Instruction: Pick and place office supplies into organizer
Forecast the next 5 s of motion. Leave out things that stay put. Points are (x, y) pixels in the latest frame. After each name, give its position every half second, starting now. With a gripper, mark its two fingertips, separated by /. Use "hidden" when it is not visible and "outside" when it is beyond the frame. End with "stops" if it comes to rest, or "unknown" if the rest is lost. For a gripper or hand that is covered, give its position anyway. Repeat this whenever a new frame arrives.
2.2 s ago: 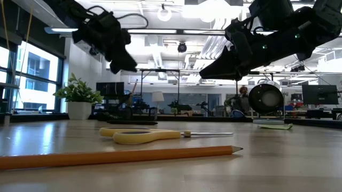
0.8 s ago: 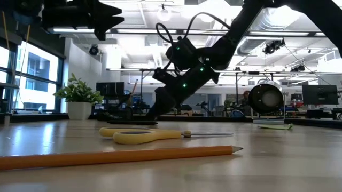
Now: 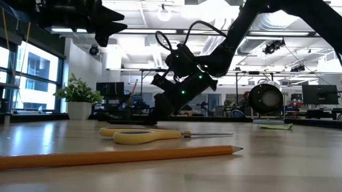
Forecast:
black pen: (133, 123) (131, 108) (175, 47) (185, 10) (172, 10) (170, 16) (171, 21) (172, 29) (151, 55) (130, 76) (122, 90)
robot's left gripper: (127, 26)/(124, 18) (125, 27)/(123, 19) (121, 15)/(118, 8) (147, 19)/(144, 12) (165, 11)/(163, 4) (170, 12)/(169, 8) (171, 19)/(171, 18) (177, 19)/(177, 18) (152, 52)/(152, 52) (128, 71)/(129, 71) (126, 80)/(126, 80)
robot's right gripper: (147, 127)/(147, 127) (153, 111)/(153, 111) (188, 58)/(189, 59) (196, 24)/(195, 25) (184, 23)/(183, 24) (181, 30)/(181, 30) (180, 44)/(180, 46) (181, 61)/(181, 62) (184, 76)/(184, 76) (185, 79)/(185, 79) (185, 79)/(185, 79)

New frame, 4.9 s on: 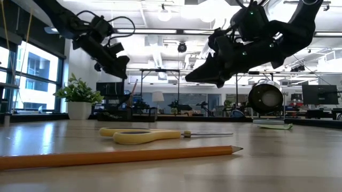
black pen: (123, 85) (120, 104) stops
robot's left gripper: (126, 77)/(126, 77) (124, 81)/(127, 82) (126, 70)/(130, 69) (141, 30)/(142, 26) (145, 15)/(143, 8) outside outside outside outside stops
robot's right gripper: (185, 79)/(185, 80) (185, 79)/(185, 79) (185, 79)/(185, 79) (179, 53)/(179, 53) (167, 32)/(166, 32) (167, 26)/(167, 27) (179, 83)/(178, 84) (186, 131)/(184, 131) (185, 130)/(180, 128) (186, 130)/(182, 126) (198, 137)/(192, 133)

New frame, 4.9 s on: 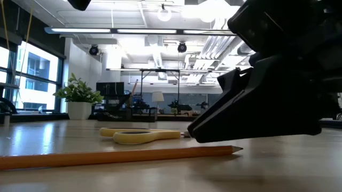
orange pencil: (115, 157) (115, 157) (116, 153) (116, 150) (115, 121) (116, 78) hidden hidden hidden hidden hidden
robot's right gripper: (197, 137)/(192, 133) (198, 141)/(192, 136) (181, 140)/(177, 137) (165, 179)/(163, 176) (159, 160)/(159, 160) (183, 7)/(183, 8) outside outside outside outside outside

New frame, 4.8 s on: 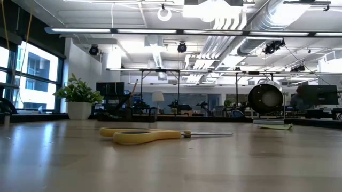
orange pencil: hidden hidden hidden hidden (143, 5) (139, 19) (130, 35) (123, 63) (121, 80) (121, 95) (122, 101)
robot's left gripper: outside outside outside outside outside (163, 16)/(163, 16) (134, 24)/(134, 24) (127, 58)/(127, 58) (126, 73)/(126, 73) (126, 75)/(129, 73) (140, 41)/(140, 36)
robot's right gripper: outside outside outside outside outside (184, 26)/(184, 26) (162, 58)/(162, 58) (157, 66)/(157, 66) (155, 63)/(155, 63) (155, 62)/(155, 62) (186, 60)/(186, 60)

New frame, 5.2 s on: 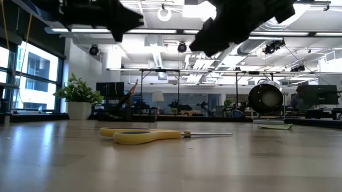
robot's left gripper: (144, 25)/(143, 19) (122, 2)/outside (121, 3)/outside (121, 1)/outside (121, 3)/outside (122, 10)/(121, 6) (122, 11)/(121, 6) (122, 10)/(121, 6) outside outside outside
robot's right gripper: (192, 49)/(191, 50) (155, 40)/(153, 43) (191, 59)/(185, 64) outside/(334, 96) outside/(335, 101) outside outside outside/(320, 131) (161, 63)/(154, 60) (120, 50)/(122, 51) (124, 50)/(126, 51)

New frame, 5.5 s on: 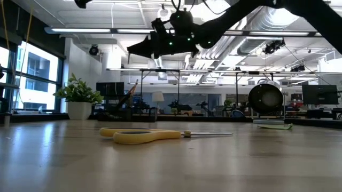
dark slim pen: (129, 55) (123, 76) (122, 90) (121, 103) stops
robot's left gripper: outside outside outside outside outside outside outside (114, 10)/(116, 10) (127, 68)/(127, 68) (126, 95)/(127, 95) (123, 104)/(124, 104)
robot's right gripper: (129, 48)/(130, 50) (118, 69)/(120, 70) (120, 78)/(122, 80) (120, 80)/(124, 81) (141, 78)/(143, 80) (137, 80)/(136, 81) (130, 96)/(130, 96) (139, 73)/(139, 73) (166, 61)/(166, 61) (176, 93)/(176, 93) (172, 94)/(172, 94)

